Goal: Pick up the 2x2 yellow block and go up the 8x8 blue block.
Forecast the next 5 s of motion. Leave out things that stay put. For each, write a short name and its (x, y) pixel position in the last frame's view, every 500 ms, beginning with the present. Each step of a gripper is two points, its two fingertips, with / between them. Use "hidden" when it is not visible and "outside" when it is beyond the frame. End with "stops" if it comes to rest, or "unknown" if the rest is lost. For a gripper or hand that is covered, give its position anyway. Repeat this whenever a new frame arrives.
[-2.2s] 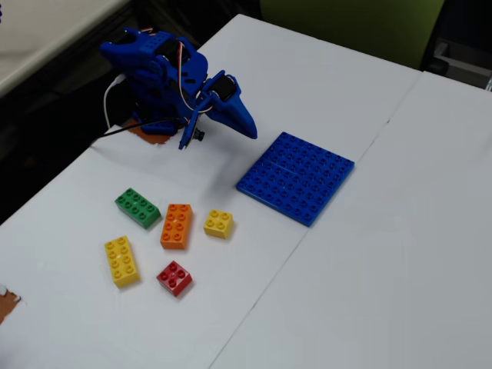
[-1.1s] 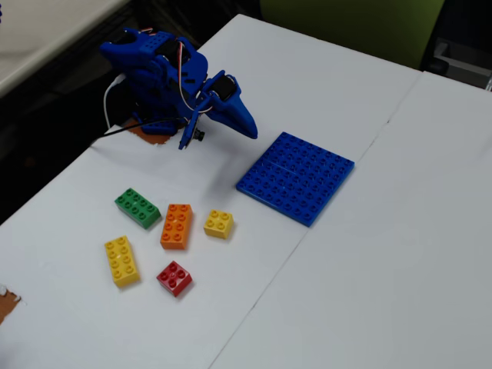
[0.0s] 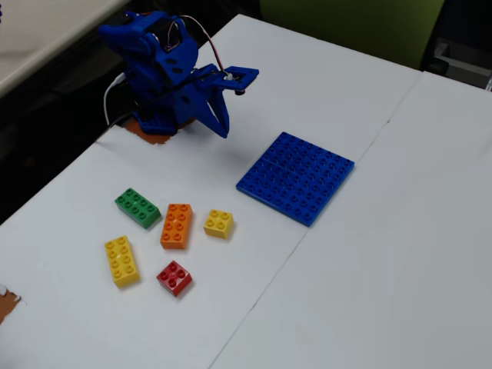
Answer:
yellow 2x2 block: (218, 224) (218, 224) (218, 224) (218, 224) (219, 224) (220, 227) (216, 210) (214, 127) (267, 88) (283, 129) (284, 133)
blue gripper: (225, 138)/(228, 135) (215, 152)/(219, 141) (211, 194)/(215, 170) (210, 216)/(217, 188) (209, 234)/(219, 208) (211, 238)/(222, 215) (208, 221)/(220, 200) (204, 139)/(219, 116) (256, 101)/(274, 76) (272, 141)/(286, 119) (274, 145)/(288, 123)

